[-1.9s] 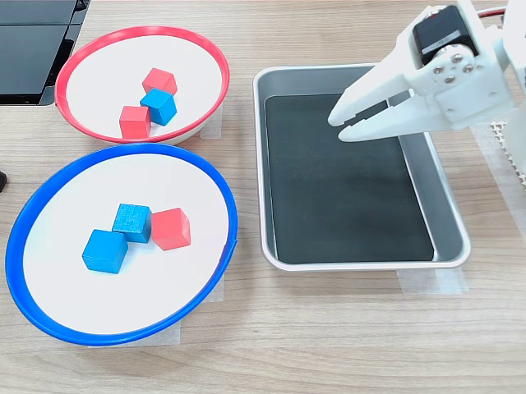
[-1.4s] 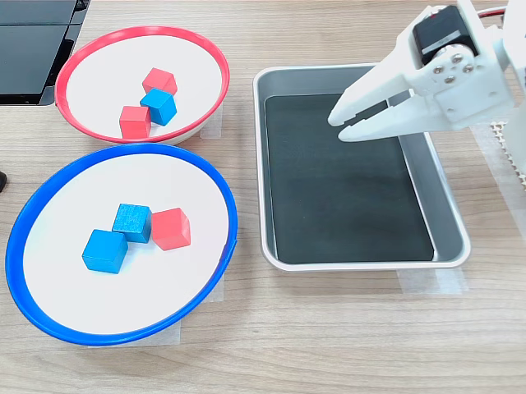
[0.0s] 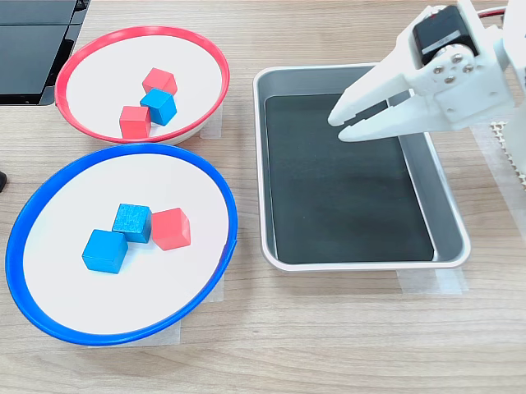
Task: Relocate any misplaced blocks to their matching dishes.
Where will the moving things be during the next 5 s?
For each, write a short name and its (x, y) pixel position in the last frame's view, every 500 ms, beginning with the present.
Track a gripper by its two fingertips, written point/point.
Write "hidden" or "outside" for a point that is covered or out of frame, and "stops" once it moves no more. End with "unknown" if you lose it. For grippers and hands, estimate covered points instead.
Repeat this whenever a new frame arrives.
blue cube: (159, 107) (159, 107) (159, 107) (159, 107) (159, 107) (159, 107) (159, 107) (159, 107) (159, 107) (146, 138) (130, 177)
gripper: (344, 89)/(344, 89) (344, 89)/(344, 89) (322, 15)/(322, 15) outside (146, 11)/(156, 18) (161, 62)/(184, 74) (161, 76)/(184, 88) (165, 97)/(188, 108) (168, 104)/(191, 115) (156, 103)/(160, 104) (125, 76)/(126, 76)

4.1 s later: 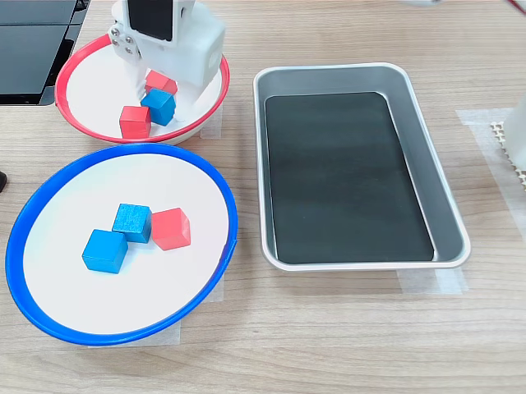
blue cube: (159, 107) (143, 146) (127, 184) (111, 223) (115, 249) (119, 276) (117, 281) (113, 281) stops
red cube: (135, 122) hidden hidden hidden hidden hidden hidden hidden (153, 109) stops
gripper: (165, 105)/(187, 115) (156, 103)/(157, 104) (101, 68)/(102, 69) (99, 210)/(100, 210) (68, 244)/(69, 244) (101, 269)/(102, 269) (105, 261)/(143, 261) (114, 197)/(160, 188) (168, 166)/(188, 146) (148, 178)/(159, 150) (188, 188)/(192, 160)

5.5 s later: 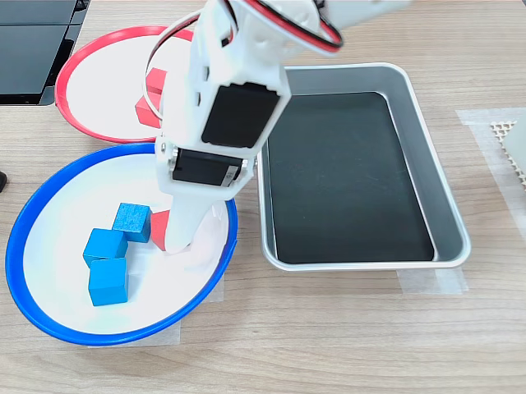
red cube: (170, 229) (170, 229) (170, 229) (169, 228) (168, 227) (167, 222) (168, 218) (149, 147) (133, 77) (138, 91) (137, 110)
gripper: (176, 210)/(181, 179) (168, 214)/(172, 184) (171, 223)/(174, 195) (162, 220)/(165, 198) (162, 220)/(165, 198) (170, 223)/(172, 204) (173, 223)/(173, 222) (102, 154)/(102, 153) (128, 81)/(128, 81) (129, 103)/(129, 102) (130, 111)/(142, 103)

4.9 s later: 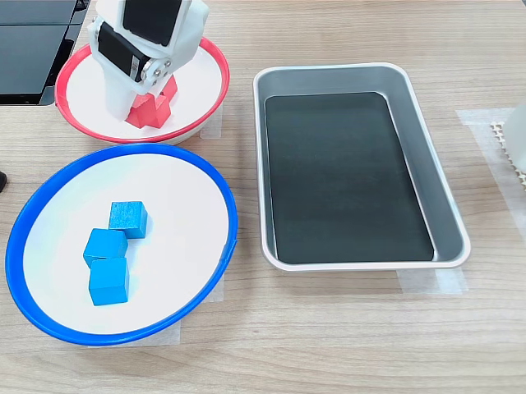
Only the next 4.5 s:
red cube: (137, 109) (135, 113) (134, 117) stops
gripper: (132, 110)/(139, 106) (126, 110)/(141, 100) (169, 62)/(170, 61) (255, 70)/(255, 70) (324, 31)/(324, 31) (355, 89)/(355, 89) (354, 95)/(354, 95) stops

